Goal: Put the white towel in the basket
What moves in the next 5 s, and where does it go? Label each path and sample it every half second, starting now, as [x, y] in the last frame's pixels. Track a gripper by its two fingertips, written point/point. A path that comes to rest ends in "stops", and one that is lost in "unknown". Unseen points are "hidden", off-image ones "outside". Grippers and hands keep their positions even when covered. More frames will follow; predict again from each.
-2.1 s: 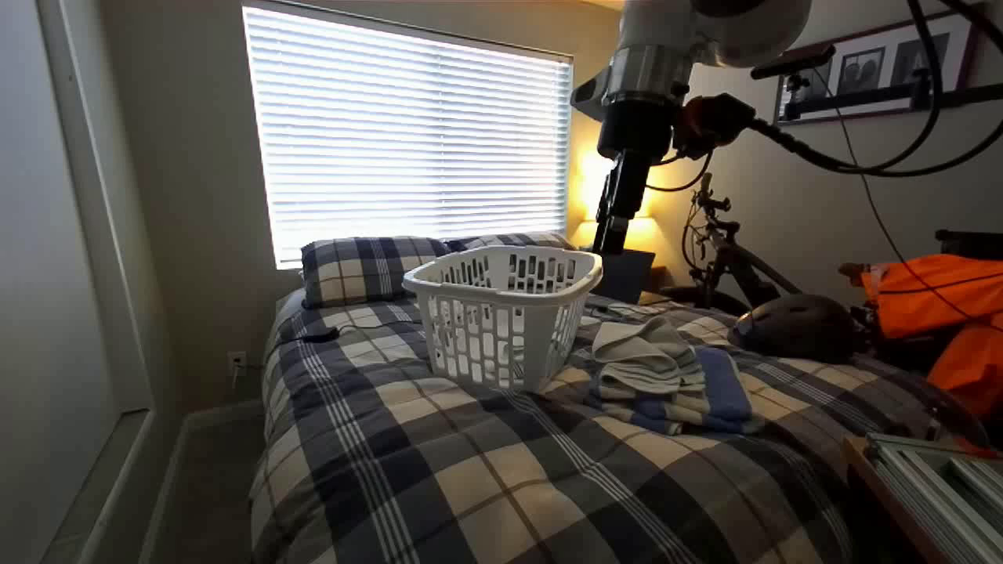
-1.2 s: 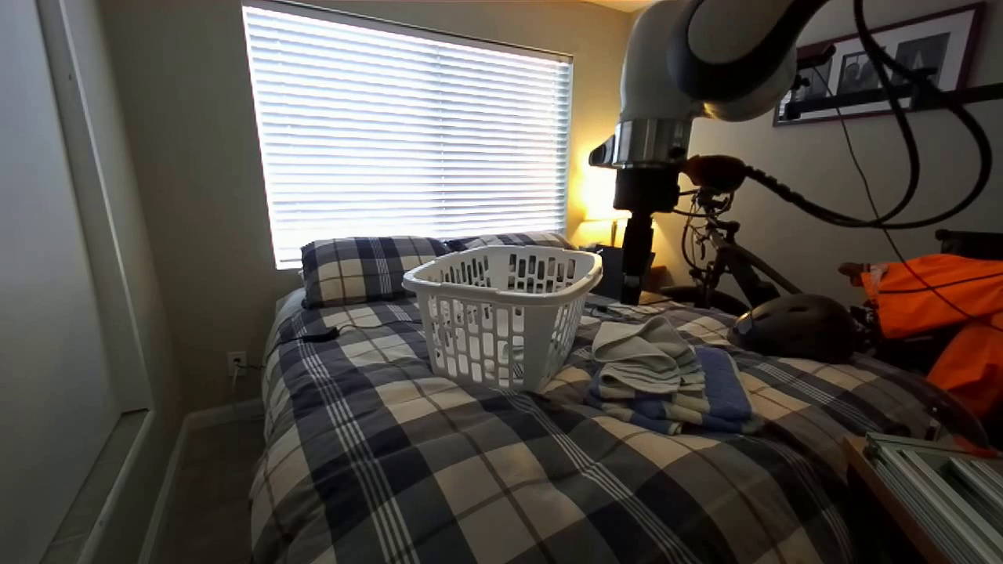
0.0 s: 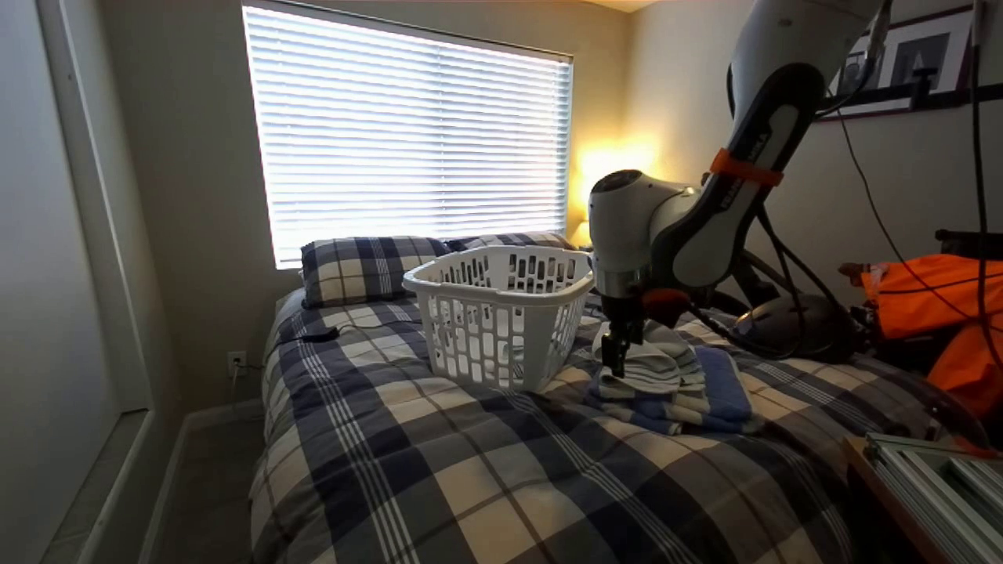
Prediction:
white striped towel: [647, 356] [647, 356] [647, 357] [647, 357] [647, 360] [647, 359] [645, 351] [632, 333] [622, 319] [627, 318] [626, 288]
gripper: [635, 344]/[618, 375] [634, 351]/[617, 382] [639, 350]/[620, 380] [639, 355]/[617, 385] [631, 363]/[613, 388] [630, 364]/[624, 373] [634, 347]/[632, 351] [623, 288]/[620, 291] [631, 270]/[628, 273] [634, 271]/[631, 273] [633, 216]/[629, 217]

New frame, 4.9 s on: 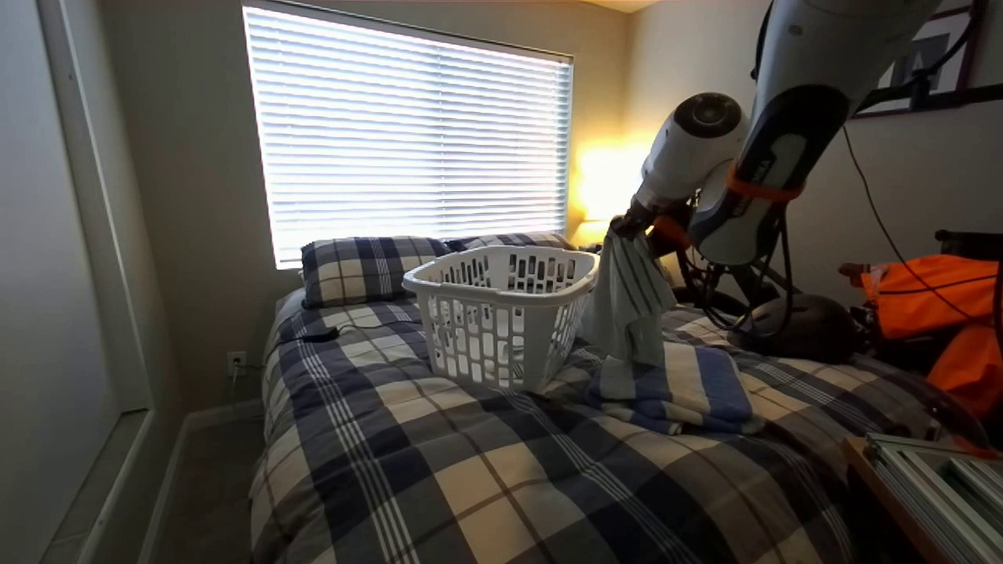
white striped towel: [627, 301] [621, 254] [607, 218] [567, 207] [533, 215] [512, 231] [501, 253] [491, 276] [491, 308] [494, 342] [494, 345]
gripper: [632, 234]/[628, 236] [635, 176]/[631, 176] [628, 129]/[624, 128] [575, 120]/[571, 119] [540, 131]/[537, 130] [520, 151]/[516, 150] [504, 176]/[500, 175] [496, 204]/[493, 203] [511, 221]/[493, 217] [544, 206]/[510, 210] [561, 211]/[533, 221]

